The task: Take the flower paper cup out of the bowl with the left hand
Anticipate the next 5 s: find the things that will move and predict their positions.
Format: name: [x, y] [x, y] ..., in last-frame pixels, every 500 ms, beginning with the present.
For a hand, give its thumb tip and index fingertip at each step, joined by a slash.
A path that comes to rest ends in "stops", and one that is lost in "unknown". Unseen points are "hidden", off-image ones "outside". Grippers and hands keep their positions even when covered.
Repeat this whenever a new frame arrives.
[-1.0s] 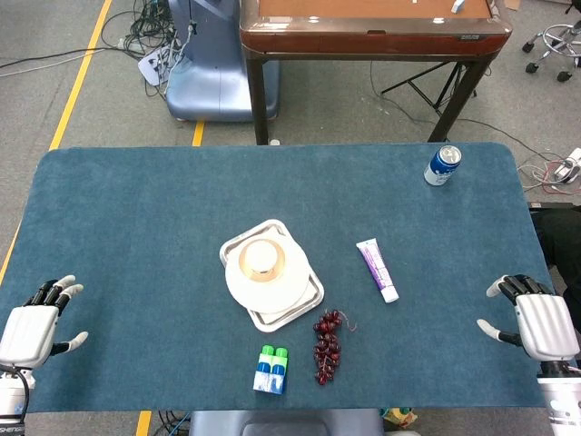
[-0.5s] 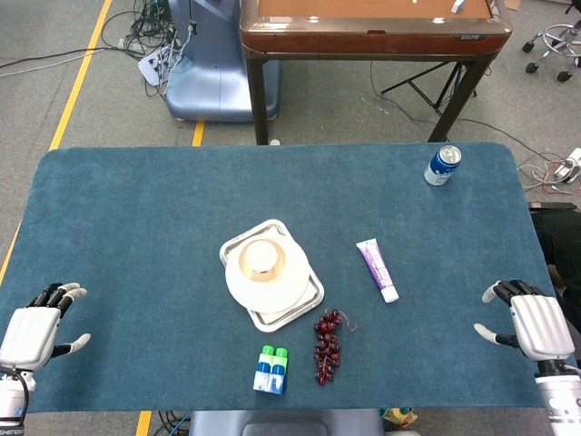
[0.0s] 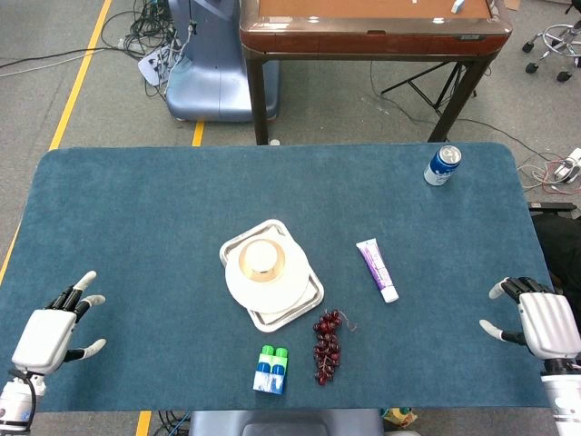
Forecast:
left robot hand: [104, 342]/[103, 300] [151, 334]/[157, 298] [188, 312]/[196, 280] [212, 307]/[219, 278] [232, 303]/[241, 276] [243, 293]/[251, 267] [258, 287]/[261, 264] [261, 284]/[264, 263] [256, 278]/[259, 259] [257, 274]/[257, 263] [258, 273]/[255, 266]
right robot hand: [481, 322]/[490, 296] [483, 320]/[493, 294] [488, 318]/[499, 292] [507, 317]/[519, 292] [514, 316]/[527, 292] stops

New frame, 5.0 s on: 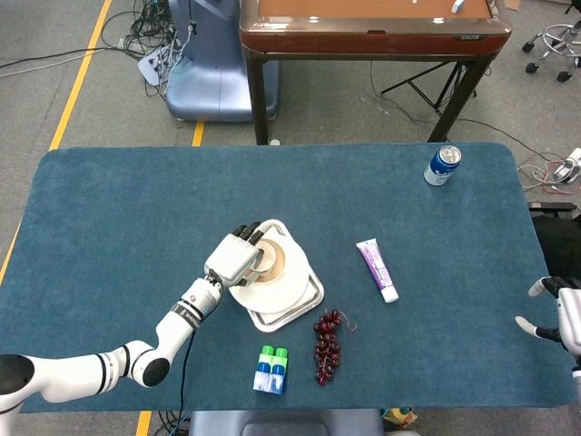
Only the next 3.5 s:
white flower paper cup: [261, 258] [257, 258] [250, 253] [219, 239] [176, 240] [164, 250] [164, 255] [164, 256]
left robot hand: [258, 273]/[255, 266] [258, 273]/[253, 269] [251, 268]/[247, 264] [220, 255]/[216, 252] [181, 255]/[176, 252] [171, 262]/[167, 259] [169, 265]/[166, 260] [158, 269]/[158, 256]

